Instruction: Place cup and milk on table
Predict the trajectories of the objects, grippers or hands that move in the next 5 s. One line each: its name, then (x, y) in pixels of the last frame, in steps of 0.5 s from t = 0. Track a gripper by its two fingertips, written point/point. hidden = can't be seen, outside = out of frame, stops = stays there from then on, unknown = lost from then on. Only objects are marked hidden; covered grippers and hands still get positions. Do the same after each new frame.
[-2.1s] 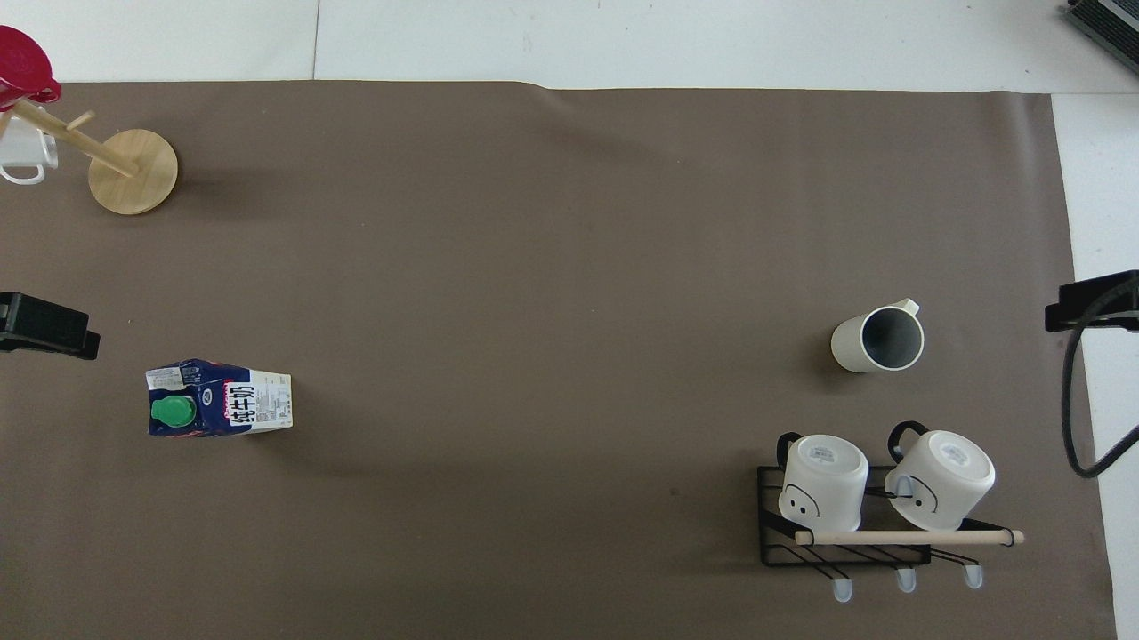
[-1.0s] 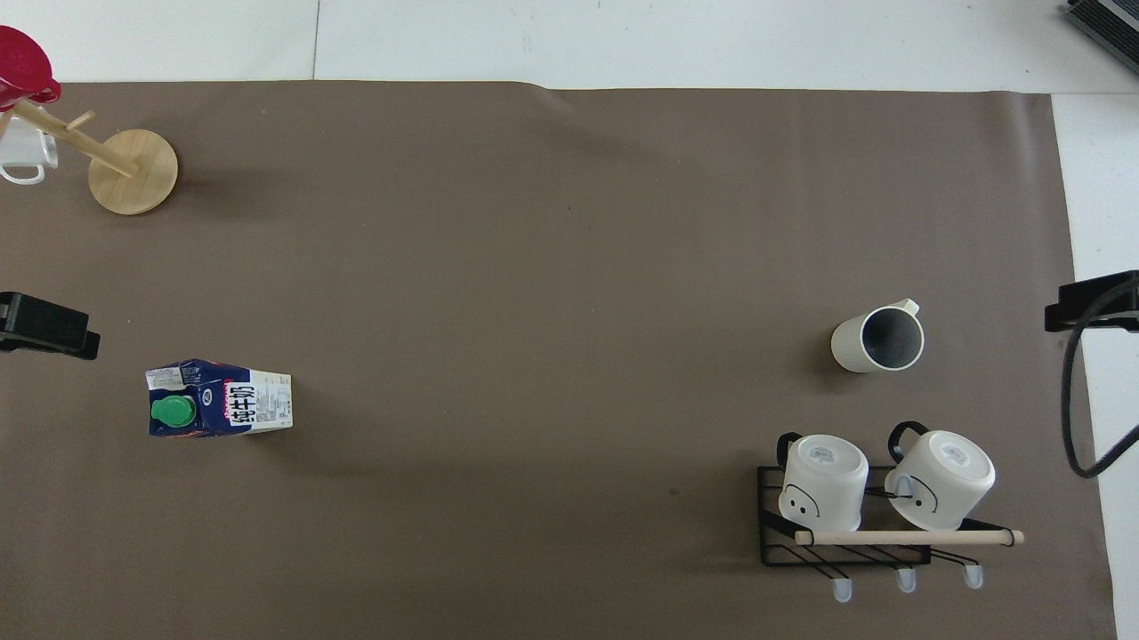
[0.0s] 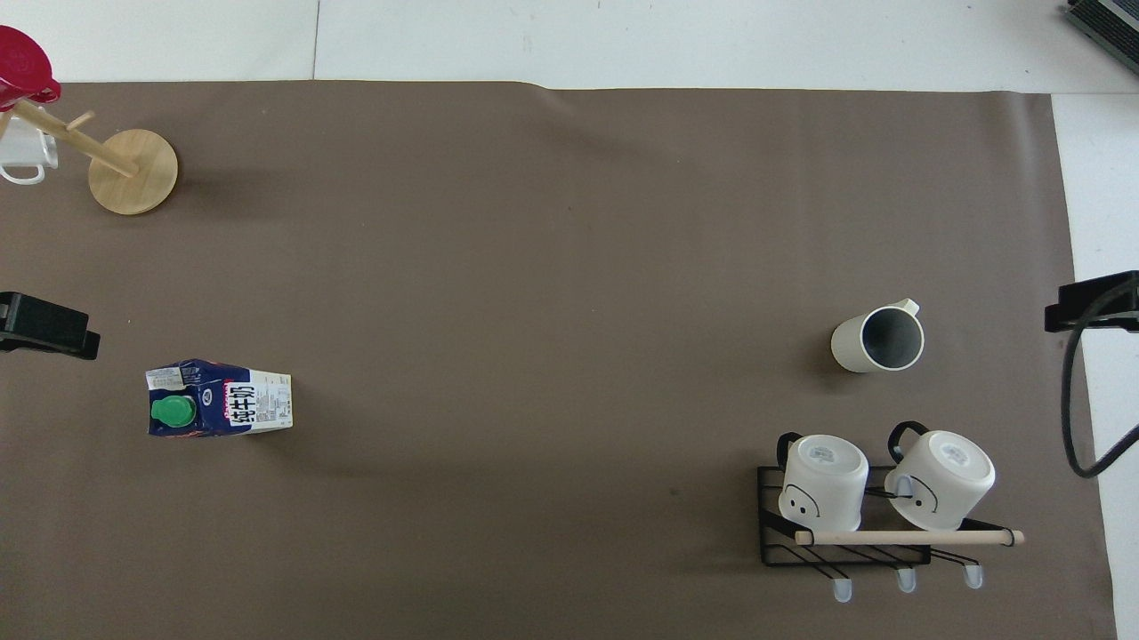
robot's right gripper: outside/(1056, 318) outside/(1055, 319) outside/(1055, 320) outside/(1048, 323) (1054, 320)/(961, 312) (958, 326)/(880, 323) (913, 333)/(844, 331) (897, 342)/(831, 344) (891, 341)/(828, 343) (862, 339)/(848, 339) (856, 329)/(853, 329)

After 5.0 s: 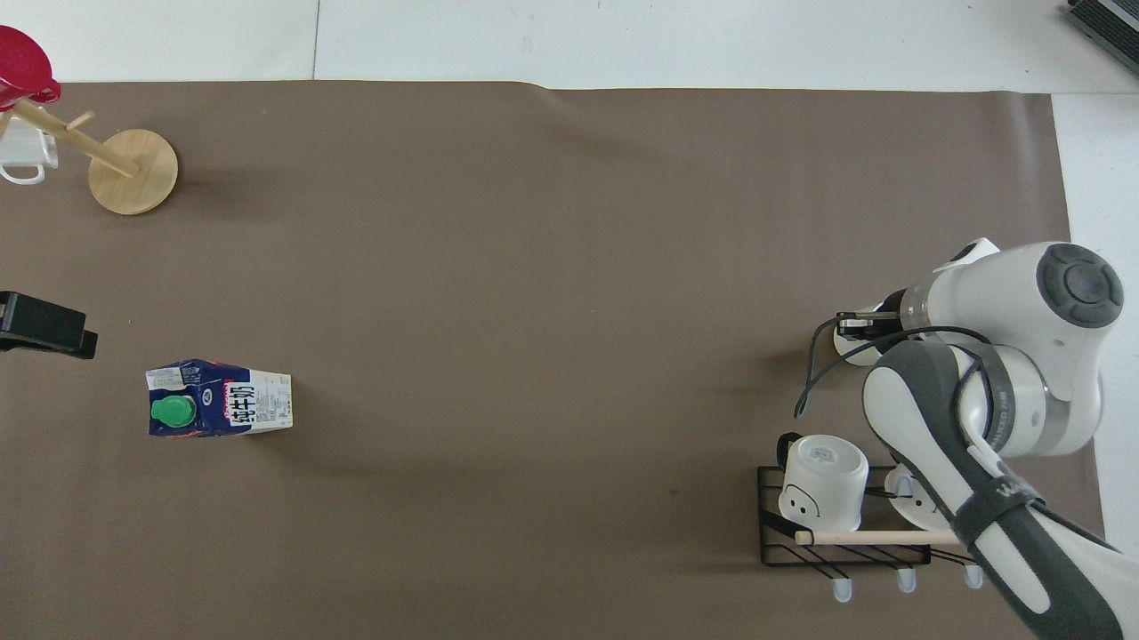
white cup with dark interior: (879, 332) (878, 304) (819, 302) (709, 336) hidden hidden hidden hidden hidden (573, 384) (573, 384)
robot's left gripper: (82, 344)/outside (73, 344)/outside (75, 351)/outside (96, 367)/outside (132, 385)/(37, 386) (164, 394)/(75, 394) (183, 405)/(98, 405) (197, 394)/(114, 394) (223, 397)/(145, 396) (229, 395)/(153, 393) (222, 395)/(160, 393)
robot's right gripper: (855, 332)/(852, 332) (854, 298)/(851, 297) (793, 294)/(789, 294) (683, 328)/(680, 328) (607, 348)/(603, 348) (555, 366)/(552, 365) (552, 375)/(549, 374) (550, 381)/(547, 381) (572, 382)/(525, 374) (620, 361)/(544, 350) (745, 338)/(662, 334)

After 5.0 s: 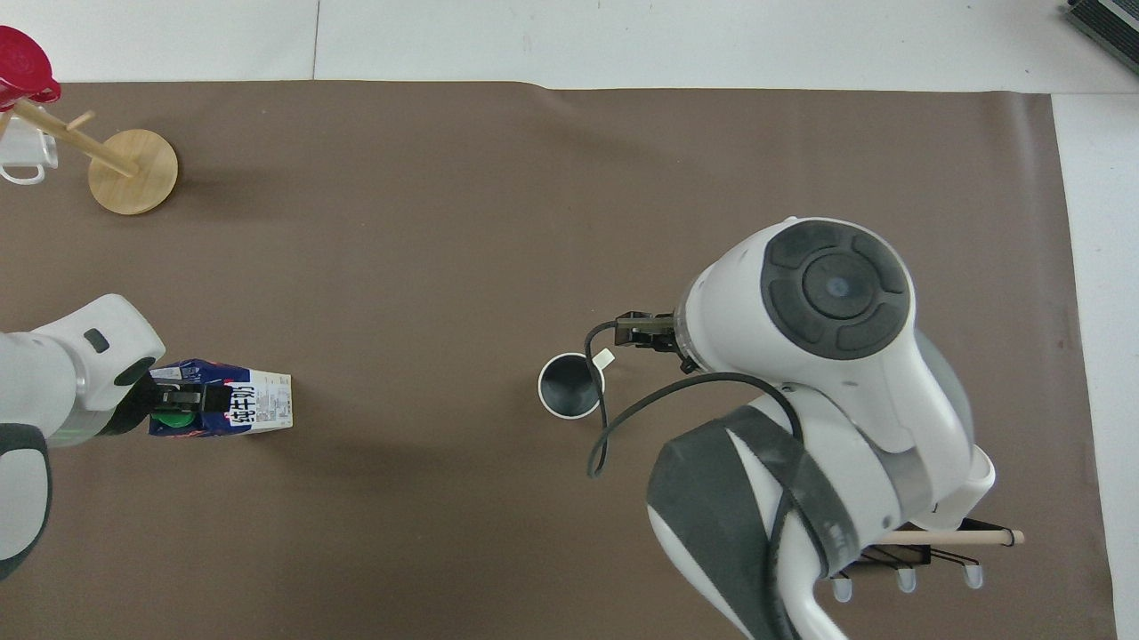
blue milk carton with green cap: (219, 398) (219, 398) (223, 396) (303, 387) (392, 384) (443, 385) (467, 386) stops
robot's left gripper: (222, 395)/(160, 393) (213, 395)/(170, 394) (205, 391)/(171, 393) (283, 378)/(248, 383) (384, 377)/(349, 383) (449, 376)/(416, 383) (469, 381)/(437, 386) (476, 380)/(431, 386) (488, 380)/(416, 386) (480, 380)/(398, 388) (374, 343)/(278, 353)
robot's right gripper: (731, 342)/(649, 337) (899, 310)/(811, 304) (1012, 307)/(922, 292) (1088, 307)/(990, 286) outside/(1073, 299) outside/(1063, 307) outside/(1054, 313) stops

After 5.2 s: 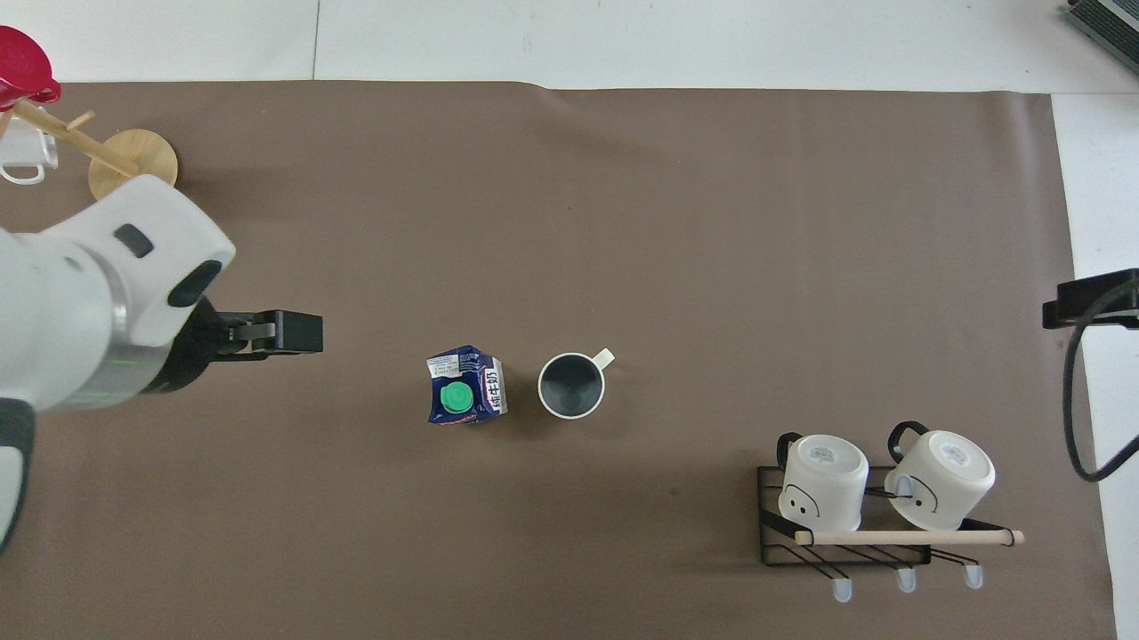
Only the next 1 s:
robot's left gripper: (298, 337)/(197, 346) (129, 341)/(20, 347) (105, 348)/outside

